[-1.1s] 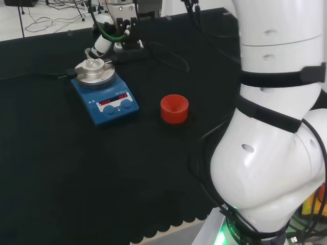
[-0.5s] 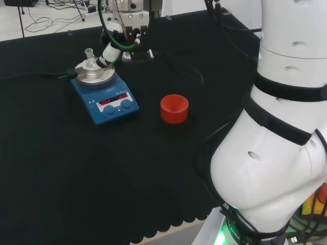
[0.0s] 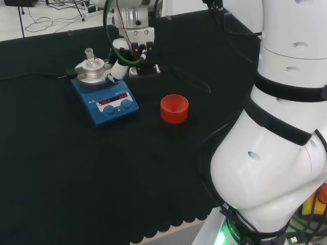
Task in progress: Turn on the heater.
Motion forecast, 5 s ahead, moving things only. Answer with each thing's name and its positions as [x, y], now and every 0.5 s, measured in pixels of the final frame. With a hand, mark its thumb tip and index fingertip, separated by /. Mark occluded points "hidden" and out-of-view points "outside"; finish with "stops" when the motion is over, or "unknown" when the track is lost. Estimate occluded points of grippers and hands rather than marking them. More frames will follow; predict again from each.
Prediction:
robot hand: [109, 80]/[110, 65] [116, 90]/[114, 77] [124, 96]/[117, 85] [123, 101]/[114, 91] [122, 106]/[111, 97] [121, 110]/[108, 103] stops

